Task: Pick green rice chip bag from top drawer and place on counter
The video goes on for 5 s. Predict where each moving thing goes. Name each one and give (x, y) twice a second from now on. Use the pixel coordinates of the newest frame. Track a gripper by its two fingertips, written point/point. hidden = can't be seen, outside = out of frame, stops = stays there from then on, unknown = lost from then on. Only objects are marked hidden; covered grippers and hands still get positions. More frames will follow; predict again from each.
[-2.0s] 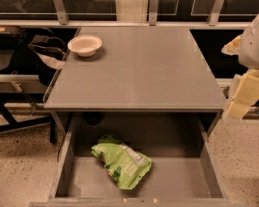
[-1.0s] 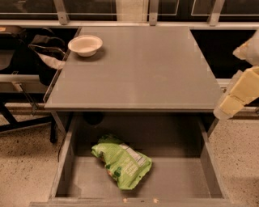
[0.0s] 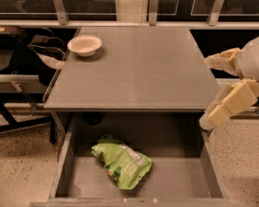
robot gripper with yellow fingers: (203, 125)/(205, 61) (201, 129)/(201, 64) (186, 142)/(187, 77) (165, 156)/(171, 90) (148, 164)/(163, 101) (145, 166)/(164, 103) (135, 172)/(167, 110) (124, 171)/(162, 115) (119, 171)/(158, 120) (115, 170)/(154, 123) (112, 170)/(150, 127)

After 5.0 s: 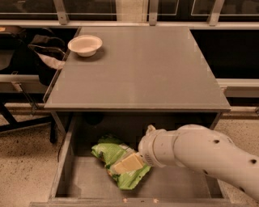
green rice chip bag: (121, 161) (121, 161) (121, 161) (121, 161) (119, 162) (118, 161) (116, 160) (113, 160) (108, 161) (109, 160) (108, 158)
robot gripper with yellow fingers: (112, 170)/(150, 127) (107, 173)/(142, 134) (105, 175)/(138, 138) (105, 174)/(134, 142) (108, 167)/(127, 147) (110, 164)/(125, 148) (112, 161)/(123, 150) (110, 160)/(121, 148) (107, 163)/(118, 149) (109, 162)/(120, 147) (108, 160)/(118, 144)

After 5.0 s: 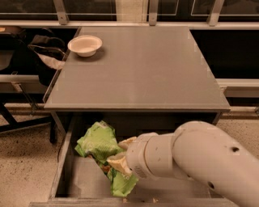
green rice chip bag: (108, 158) (106, 143) (105, 129) (103, 114) (103, 101) (102, 87) (99, 83) (98, 79) (99, 75) (105, 73) (107, 73)
robot gripper with yellow fingers: (108, 160)/(118, 144) (105, 145)/(116, 129) (102, 131)/(114, 115) (100, 116)/(112, 100) (99, 102)/(110, 87) (97, 88)/(109, 74) (94, 84)/(106, 70) (93, 81)/(105, 67) (94, 76)/(106, 63) (99, 74)/(109, 62) (100, 73)/(110, 61)

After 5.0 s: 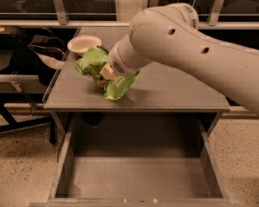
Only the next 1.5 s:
green rice chip bag: (107, 73) (105, 75) (106, 78) (107, 81)
robot gripper with yellow fingers: (100, 73)/(110, 61) (99, 74)/(111, 60) (93, 83)/(116, 54) (88, 92)/(121, 49)

